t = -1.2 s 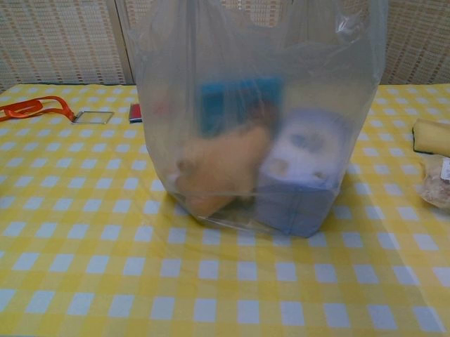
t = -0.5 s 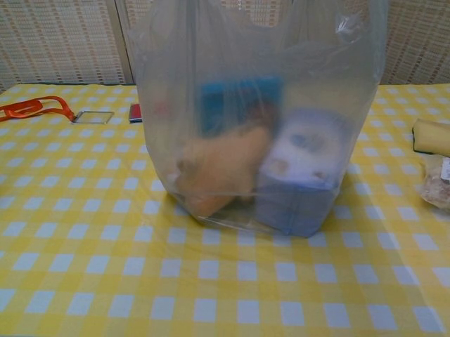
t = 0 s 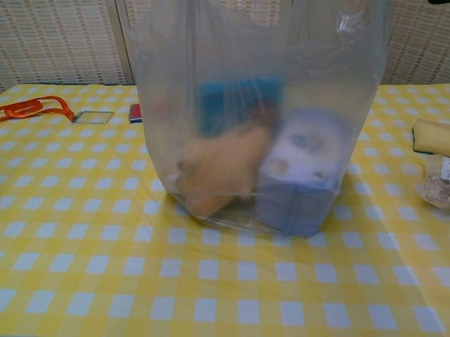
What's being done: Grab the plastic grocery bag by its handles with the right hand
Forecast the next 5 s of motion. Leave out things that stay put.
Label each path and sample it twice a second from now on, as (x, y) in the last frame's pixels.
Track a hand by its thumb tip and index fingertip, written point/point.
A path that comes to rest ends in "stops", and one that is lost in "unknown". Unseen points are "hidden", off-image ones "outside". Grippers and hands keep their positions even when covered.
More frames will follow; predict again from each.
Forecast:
translucent plastic grocery bag with items: (258, 115) (259, 114) (262, 114) (264, 114) (265, 113) (267, 114) (267, 116) (268, 117) (262, 119) (255, 121) (246, 121)
black five-fingered robot hand: outside outside (397, 0)/(338, 0) (398, 0)/(337, 0) (404, 0)/(341, 0) (406, 0)/(343, 0) (401, 0)/(335, 0) (401, 0)/(330, 0) (363, 0)/(284, 0) (332, 8)/(249, 0) (298, 11)/(218, 0)

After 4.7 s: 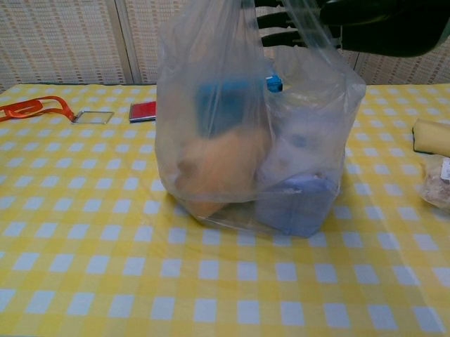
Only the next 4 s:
translucent plastic grocery bag with items: (253, 121) (241, 121) (236, 125) (229, 129) (216, 134) (201, 137) (184, 129) (165, 102) (250, 67)
black five-fingered robot hand: (322, 14)/(239, 0) (282, 9)/(203, 0) (254, 33)/(179, 3) (219, 50)/(147, 5) (155, 45)/(99, 5) (97, 19)/(59, 3) outside outside outside

